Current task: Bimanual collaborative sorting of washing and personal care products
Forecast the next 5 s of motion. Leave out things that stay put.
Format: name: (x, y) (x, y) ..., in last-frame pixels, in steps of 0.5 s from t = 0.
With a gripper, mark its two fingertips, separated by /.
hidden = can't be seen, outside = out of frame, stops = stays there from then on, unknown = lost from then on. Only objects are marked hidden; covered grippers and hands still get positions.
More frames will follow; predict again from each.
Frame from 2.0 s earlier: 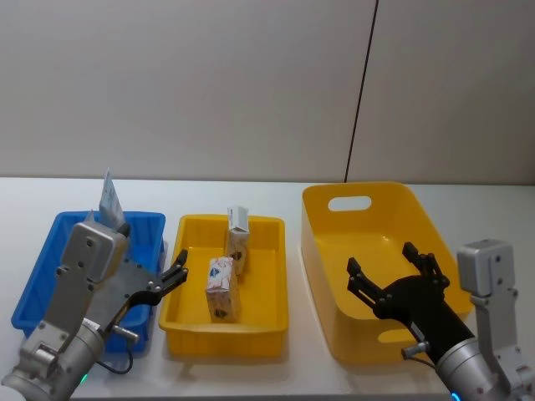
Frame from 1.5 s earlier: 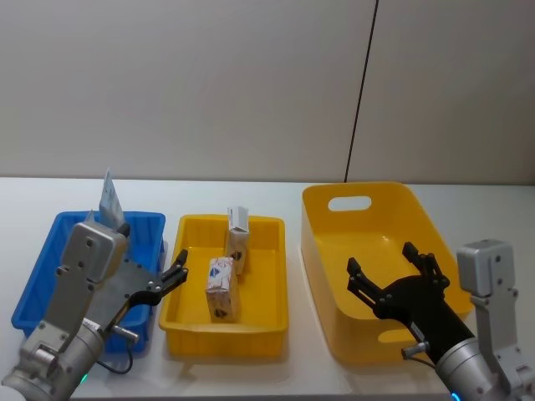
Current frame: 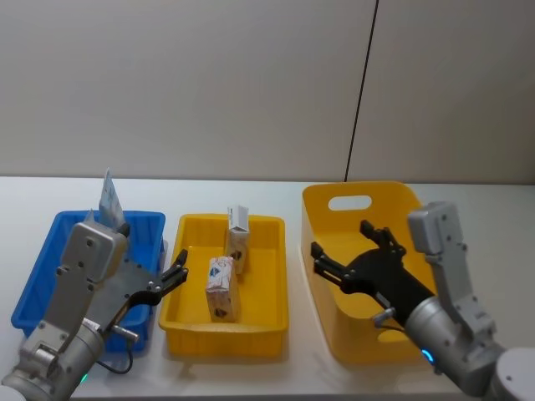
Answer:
pink and white patterned carton: (222, 290) (222, 290) (222, 290) (222, 290) (222, 290) (222, 290) (222, 289) (220, 287) (222, 284) (228, 278) (240, 258)
robot's right gripper: (312, 246)/(360, 224) (275, 248)/(322, 230) (242, 256)/(290, 241) (221, 263)/(269, 251) (209, 265)/(257, 254) (195, 267)/(241, 255) (183, 270)/(229, 258) (186, 285)/(232, 275) (197, 288)/(236, 281) (213, 279)/(234, 275) (229, 254)/(241, 251)

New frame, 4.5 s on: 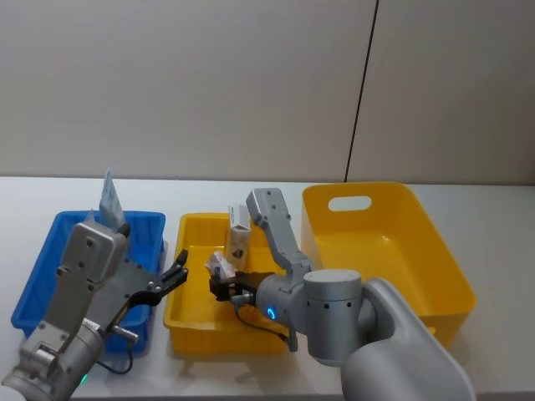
pink and white patterned carton: (228, 278) (240, 258) (260, 213) (295, 174) (346, 171) (404, 201) (373, 292) (372, 312) stops
robot's left gripper: (129, 227)/(183, 254) (129, 227)/(183, 254) (129, 227)/(183, 254) (130, 227)/(183, 254) (129, 227)/(183, 254) (129, 227)/(183, 254) (129, 227)/(183, 254) (129, 227)/(183, 254) (129, 227)/(183, 254) (125, 228)/(179, 254) (95, 218)/(150, 241)
robot's right gripper: (213, 279)/(234, 275) (229, 254)/(241, 251) (253, 208)/(259, 206) (287, 166)/(292, 165) (347, 161)/(353, 160) (402, 197)/(408, 196) (398, 212)/(429, 211) (381, 197)/(437, 190) (372, 178)/(430, 164) (368, 173)/(427, 157) (367, 171)/(425, 155)

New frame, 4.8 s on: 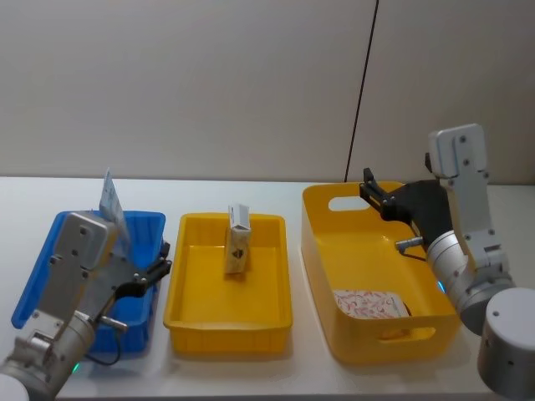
light blue and white pouch: (93, 271) (93, 271) (93, 271) (91, 270) (89, 269) (85, 267) (79, 269) stops
robot's left gripper: (111, 224)/(166, 248) (68, 213)/(125, 232) (43, 220)/(101, 235) (54, 237)/(108, 248) (69, 243)/(102, 248) (72, 242)/(92, 244) (77, 221)/(85, 222) (84, 206)/(86, 206) (90, 217)/(92, 217) (86, 211)/(92, 212) (65, 199)/(95, 206)

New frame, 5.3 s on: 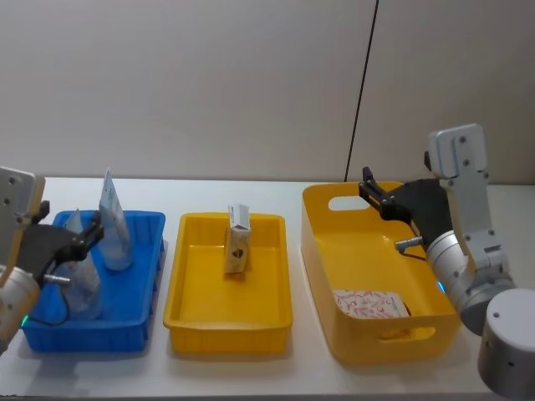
light blue and white pouch: (78, 270) (78, 270) (79, 269) (80, 268) (79, 263) (77, 254) (82, 221) (106, 188) (148, 171) (190, 160) (208, 161)
robot's left gripper: (50, 206)/(96, 217) (39, 228)/(94, 241) (51, 240)/(91, 248) (68, 242)/(84, 245) (71, 242)/(83, 244) (70, 226)/(82, 228) (75, 194)/(87, 197) (94, 161)/(107, 165) (142, 139)/(154, 144) (182, 136)/(194, 141) (201, 136)/(212, 142)
robot's right gripper: (366, 171)/(425, 154) (366, 171)/(425, 154) (366, 171)/(425, 154) (366, 171)/(425, 154) (366, 171)/(425, 154) (366, 171)/(425, 154) (366, 171)/(425, 154) (366, 171)/(425, 154) (366, 171)/(425, 154) (348, 177)/(405, 155) (313, 191)/(364, 159)

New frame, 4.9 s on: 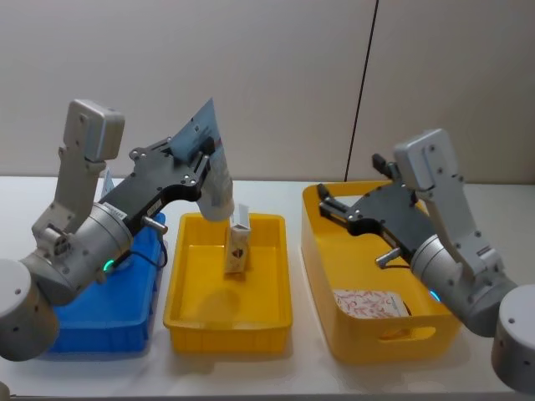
light blue and white pouch: (206, 160) (216, 161) (218, 162) (219, 162) (219, 162) (219, 162) (220, 164) (232, 162) (262, 156) (319, 157) (378, 183)
robot's left gripper: (199, 136)/(210, 142) (209, 137)/(220, 143) (212, 138)/(222, 144) (212, 138)/(223, 144) (213, 138)/(223, 144) (213, 138)/(223, 144) (211, 136)/(226, 145) (201, 128)/(239, 151) (194, 126)/(244, 155) stops
robot's right gripper: (320, 188)/(373, 158) (286, 208)/(333, 169) (266, 220)/(307, 176) (249, 219)/(287, 174) (228, 211)/(264, 166) (210, 207)/(241, 166) (200, 199)/(217, 177) (212, 185)/(219, 177) (250, 171)/(257, 165) (307, 164)/(315, 159) (360, 172)/(391, 159)

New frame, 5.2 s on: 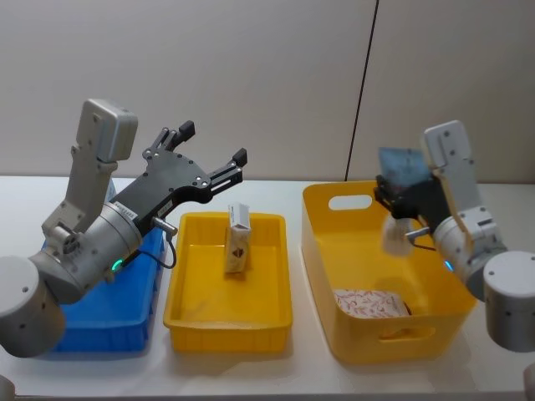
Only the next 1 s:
light blue and white pouch: (401, 199) (364, 267) (362, 267)
robot's right gripper: (380, 178)/(422, 162) (404, 186)/(457, 170) (413, 189)/(466, 174)

